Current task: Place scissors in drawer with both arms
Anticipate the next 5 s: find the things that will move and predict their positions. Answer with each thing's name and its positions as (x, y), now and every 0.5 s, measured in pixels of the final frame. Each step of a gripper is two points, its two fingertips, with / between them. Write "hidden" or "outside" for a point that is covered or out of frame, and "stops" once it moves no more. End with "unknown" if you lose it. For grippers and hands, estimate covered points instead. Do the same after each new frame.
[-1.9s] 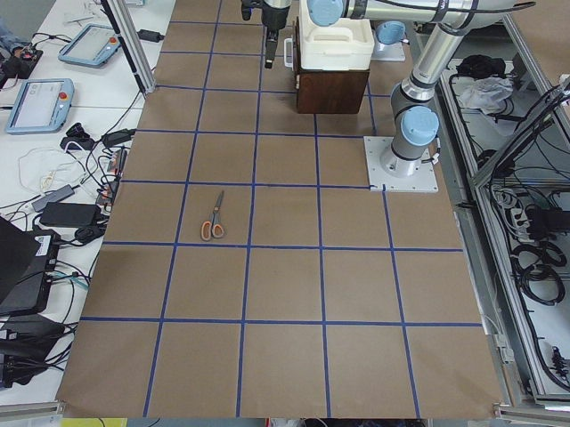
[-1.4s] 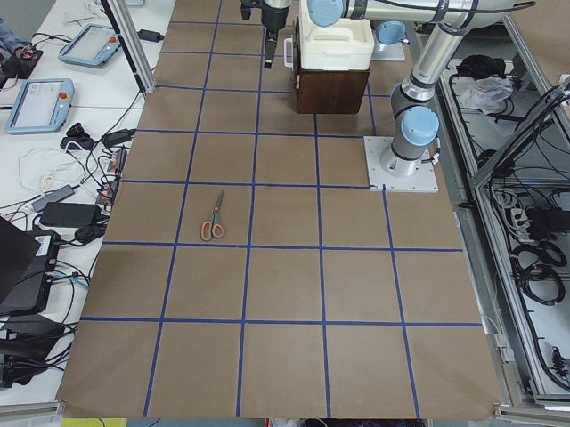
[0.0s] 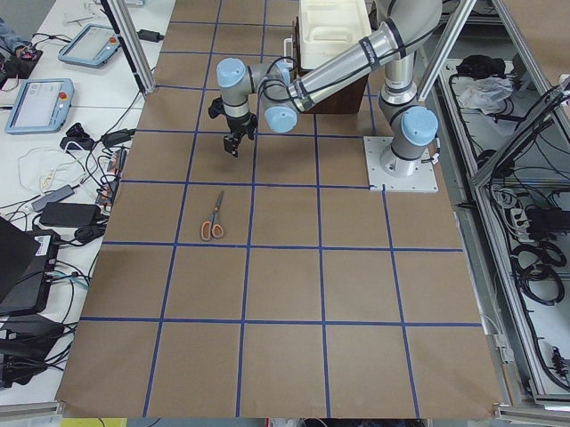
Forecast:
robot's left gripper: (237, 156)/(251, 141) (222, 192)/(244, 182) (208, 207)/(233, 206) (202, 211)/(226, 213) (202, 210)/(226, 213) (202, 211)/(226, 213) (204, 212)/(225, 215) (205, 213)/(225, 216) (211, 215)/(220, 216) (210, 214)/(218, 215) (208, 210)/(216, 212)
robot's right gripper: outside (261, 16)/(277, 6) (260, 33)/(278, 25) (262, 45)/(281, 37) (264, 53)/(284, 45) (266, 57)/(286, 50) (269, 59)/(288, 51) (272, 60)/(291, 51) (272, 62)/(291, 53) stops

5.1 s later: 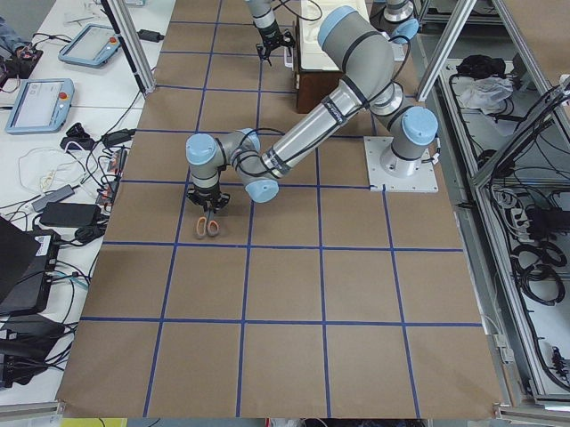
orange-handled scissors: (209, 217) (214, 182) (219, 147) (237, 109) (258, 73) (261, 71) (265, 69) stops
wooden drawer with white handle: (313, 59) (311, 59) (310, 59) (308, 59) (306, 59) (304, 59) (301, 59) (299, 59) (297, 59) (295, 59) (292, 59)
robot's left gripper: (207, 208)/(214, 209) (204, 187)/(213, 188) (214, 143)/(222, 144) (231, 96)/(240, 96) (253, 71)/(262, 71) (260, 66)/(269, 66) stops
robot's right gripper: (273, 66)/(291, 57) (273, 68)/(291, 58) (268, 64)/(286, 55) (264, 61)/(282, 52) (262, 63)/(281, 53) (258, 61)/(277, 52) (257, 60)/(275, 51) (255, 61)/(274, 52) (253, 62)/(272, 53) (251, 60)/(269, 51) (248, 60)/(267, 51)

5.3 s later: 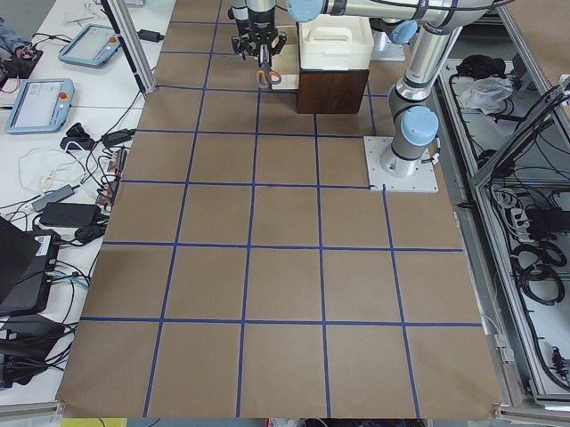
wooden drawer with white handle: (290, 59) (288, 59) (286, 59) (283, 59) (281, 59) (279, 59) (277, 59) stops
robot's right gripper: (246, 60)/(265, 52) (245, 60)/(263, 52) (242, 60)/(261, 52) (239, 61)/(258, 52) (238, 61)/(256, 53) (237, 60)/(255, 52) (235, 61)/(253, 53) (233, 61)/(251, 53) (232, 59)/(250, 51) (234, 45)/(253, 37) (236, 7)/outside

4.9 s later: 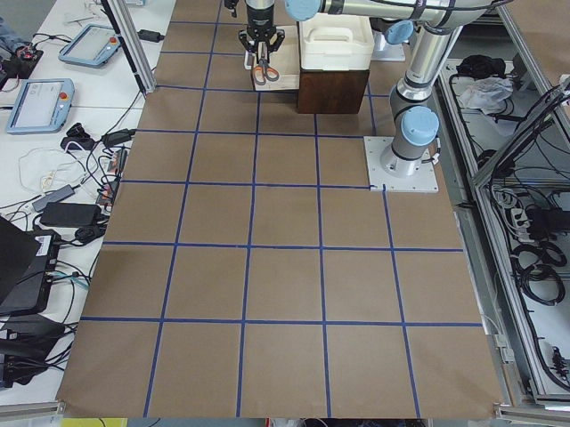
orange-handled scissors: (265, 66) (262, 53) (264, 49) (266, 47) (269, 47) (273, 49) (276, 50) (277, 58) (277, 64) stops
robot's left gripper: (259, 63)/(267, 63) (257, 51)/(265, 51) (259, 44)/(266, 44) (262, 46)/(269, 46) (266, 48)/(273, 48) (270, 49)/(277, 49) (274, 50)/(281, 50) (275, 51)/(282, 50) (269, 48)/(289, 47) (265, 45)/(286, 44) (247, 44)/(269, 40)
robot's right gripper: (235, 17)/(251, 7) outside outside outside outside outside outside stops

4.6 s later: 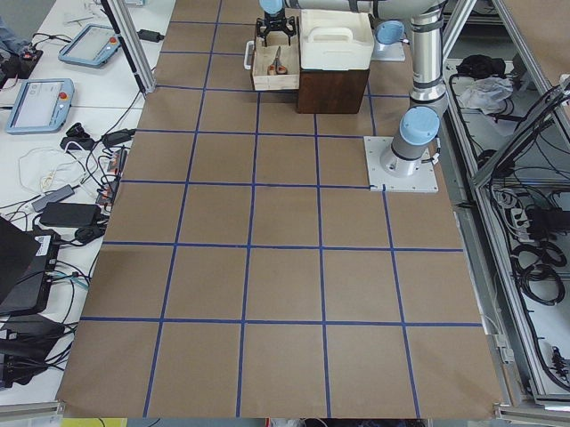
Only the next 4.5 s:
robot's left gripper: (263, 45)/(284, 44) (245, 43)/(267, 39) (240, 45)/(255, 34) (250, 52)/(257, 38) (252, 56)/(256, 40) stops

